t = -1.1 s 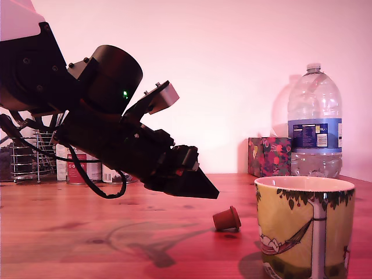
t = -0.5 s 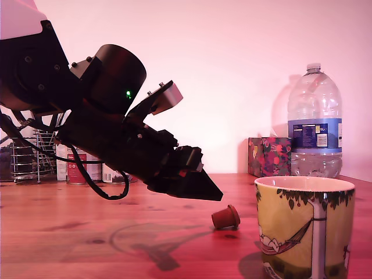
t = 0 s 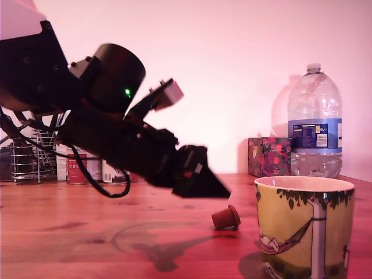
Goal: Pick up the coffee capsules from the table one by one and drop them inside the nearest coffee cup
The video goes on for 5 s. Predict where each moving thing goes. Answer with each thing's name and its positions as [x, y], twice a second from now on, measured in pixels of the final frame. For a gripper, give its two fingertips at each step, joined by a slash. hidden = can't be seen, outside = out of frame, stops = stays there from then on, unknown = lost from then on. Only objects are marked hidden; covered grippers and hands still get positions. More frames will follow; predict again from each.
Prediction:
brown coffee capsule: [226, 218] [226, 218] [226, 218] [226, 218] [228, 219] [231, 220] [236, 218] [246, 188] [257, 150] [271, 127] [291, 129]
gripper: [210, 191]/[230, 195] [198, 192]/[224, 200] [211, 196]/[238, 205] [218, 212]/[244, 221] [224, 212]/[246, 218] [233, 224]/[241, 226] [239, 223]/[246, 224] [230, 176]/[236, 177] [240, 131]/[247, 129] [265, 148]/[274, 146] [298, 111]/[308, 108]

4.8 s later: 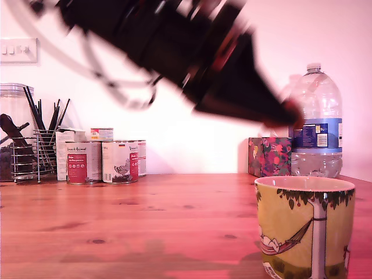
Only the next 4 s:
brown coffee capsule: [283, 115] [302, 149] [303, 160] [301, 164] hidden hidden hidden hidden hidden
gripper: [281, 125]/[291, 122] [303, 160]/[314, 159] [302, 166]/[313, 167] [301, 171]/[312, 171] [293, 171]/[321, 171] [290, 169]/[328, 170] [314, 122]/[316, 121] [291, 95]/[291, 95] [203, 76]/[203, 76]

